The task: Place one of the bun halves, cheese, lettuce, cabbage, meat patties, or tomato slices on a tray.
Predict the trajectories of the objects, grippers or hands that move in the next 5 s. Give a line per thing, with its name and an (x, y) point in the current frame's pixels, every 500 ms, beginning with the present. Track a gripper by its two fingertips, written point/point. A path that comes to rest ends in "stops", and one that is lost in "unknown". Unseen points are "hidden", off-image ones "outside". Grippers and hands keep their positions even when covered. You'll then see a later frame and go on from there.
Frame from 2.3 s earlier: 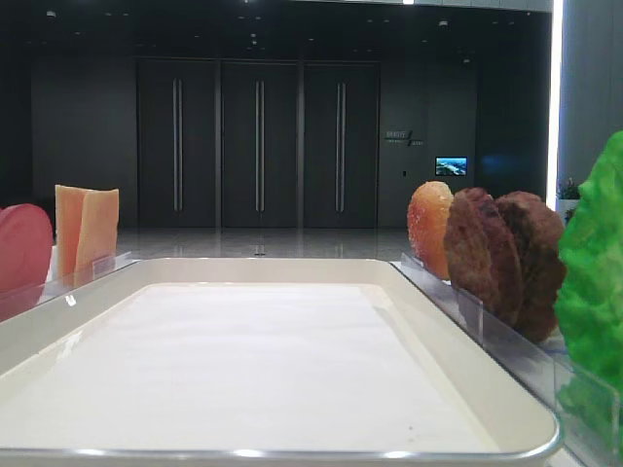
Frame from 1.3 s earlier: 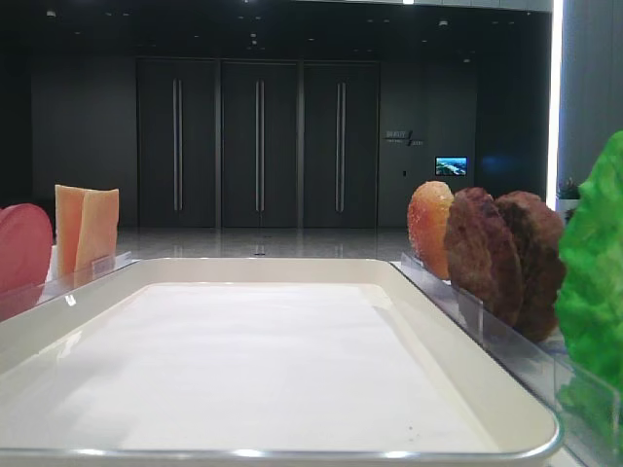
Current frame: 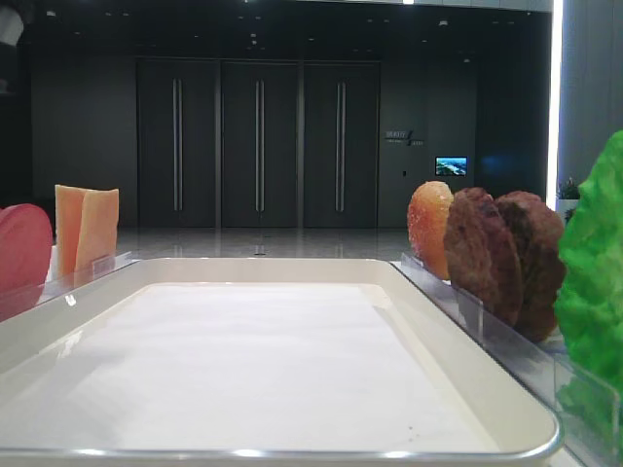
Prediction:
toasted bun half: hidden hidden hidden hidden (19, 131) (67, 125) (146, 114) (218, 178) (237, 247) (240, 273) (239, 284)
robot's left gripper: outside outside outside outside outside outside/(16, 58) (97, 98)/(115, 80) (206, 165)/(220, 146) (225, 216)/(238, 199) (233, 258)/(246, 241) (227, 267)/(241, 251)

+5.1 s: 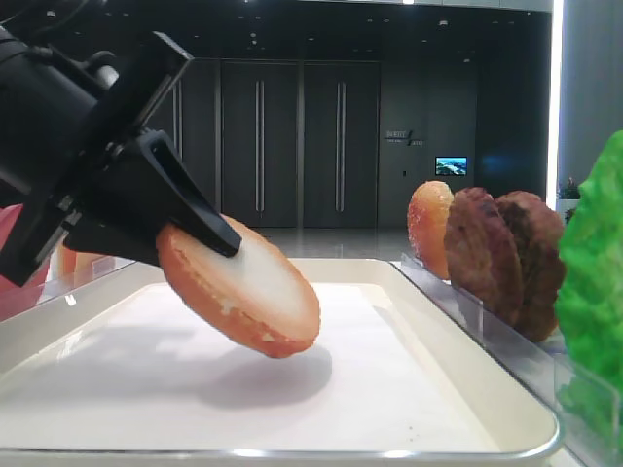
toasted bun half: (238, 286) (231, 300) (223, 314) (216, 325) (205, 347) (199, 366) stops
robot's left gripper: (227, 268)/(240, 252) (224, 271)/(242, 249) (203, 298)/(255, 235) (171, 319)/(233, 259) (110, 306)/(183, 256) (113, 193)/(181, 148) outside/(36, 72) outside outside outside outside

